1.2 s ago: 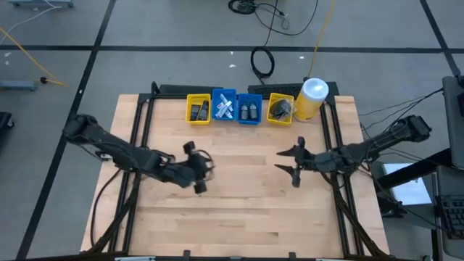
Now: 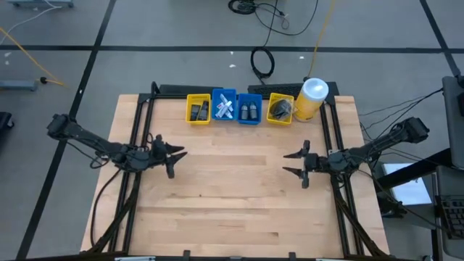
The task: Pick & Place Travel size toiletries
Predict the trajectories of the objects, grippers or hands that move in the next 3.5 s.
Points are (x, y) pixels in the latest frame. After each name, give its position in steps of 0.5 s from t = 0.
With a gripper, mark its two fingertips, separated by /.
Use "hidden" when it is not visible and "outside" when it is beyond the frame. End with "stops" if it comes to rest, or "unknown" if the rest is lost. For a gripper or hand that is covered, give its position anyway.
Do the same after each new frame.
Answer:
robot's right gripper: (283, 168)/(284, 159) (283, 168)/(284, 159) (287, 155)/(288, 145) (299, 141)/(301, 132) stops

